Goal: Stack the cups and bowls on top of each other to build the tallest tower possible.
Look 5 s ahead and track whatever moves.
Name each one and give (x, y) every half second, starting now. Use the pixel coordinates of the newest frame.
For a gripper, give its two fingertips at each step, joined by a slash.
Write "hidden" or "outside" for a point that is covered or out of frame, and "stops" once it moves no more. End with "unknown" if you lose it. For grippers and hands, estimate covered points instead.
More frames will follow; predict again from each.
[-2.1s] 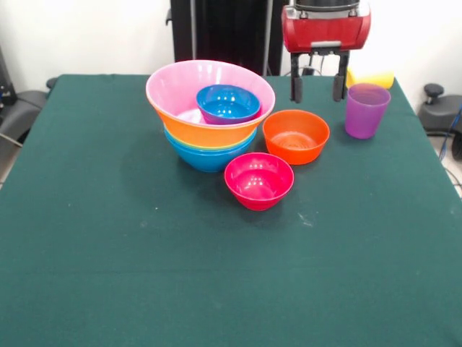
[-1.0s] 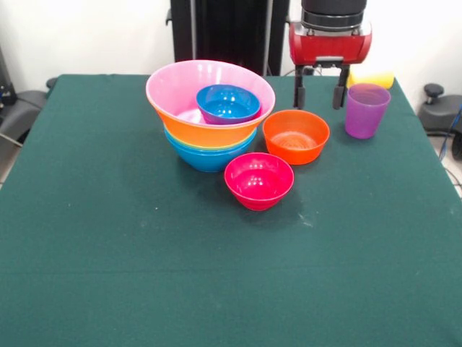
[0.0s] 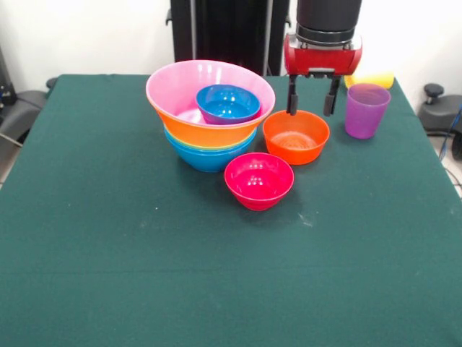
gripper: (325, 115)/(298, 115) (317, 115)/(290, 113) (318, 114)/(292, 113) (319, 115)/(292, 113) (327, 120)/(302, 118) (331, 128)/(307, 127) (322, 136)/(298, 135) (315, 139)/(291, 137) (323, 138)/(299, 136) (330, 136)/(306, 134) (329, 140)/(306, 138)

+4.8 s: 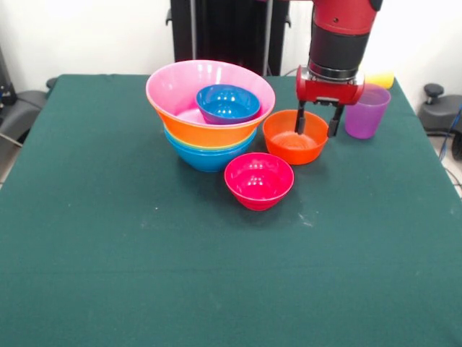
small orange bowl: (296, 137) (296, 137) (296, 137) (295, 138) (294, 139) (292, 140) (291, 136) (294, 129) (302, 118) (303, 85) (291, 65)
gripper: (328, 138)/(305, 135) (338, 148)/(315, 147) (340, 153)/(318, 151) (339, 155)/(317, 153) (319, 157)/(319, 157) (319, 157)/(319, 157) (319, 151)/(319, 151) (328, 141)/(328, 141) (337, 132)/(337, 132) (337, 95)/(337, 95) (320, 69)/(320, 69)

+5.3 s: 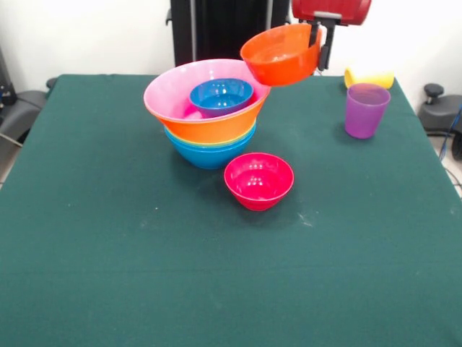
small orange bowl: (282, 55) (276, 54) (250, 50) (229, 47) (243, 49) (259, 51) (264, 61) (264, 69) (262, 76) (258, 39) hidden
gripper: (318, 69)/(318, 69) (316, 70)/(316, 70) (285, 64)/(285, 64) (264, 63)/(264, 63) (279, 65)/(279, 65) (297, 65)/(297, 65) (300, 77)/(300, 77) (298, 83)/(298, 83) (297, 91)/(297, 91) (295, 70)/(295, 70) outside

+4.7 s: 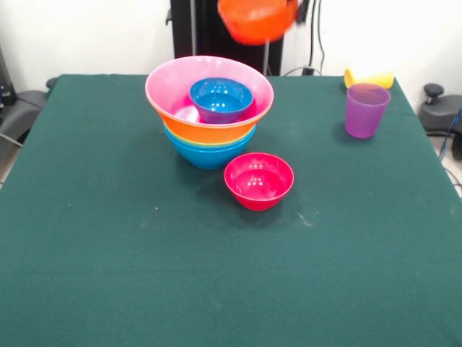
small orange bowl: (257, 14) hidden hidden (209, 14) (213, 32) (215, 56) (220, 74) (223, 79) (224, 81) (225, 86) (224, 86)
gripper: (296, 30)/(296, 30) outside outside (248, 32)/(248, 32) (249, 49)/(249, 49) (250, 74)/(250, 74) (255, 89)/(255, 89) (257, 92)/(257, 92) (257, 94)/(257, 94) (257, 95)/(247, 94) (253, 96)/(229, 92)

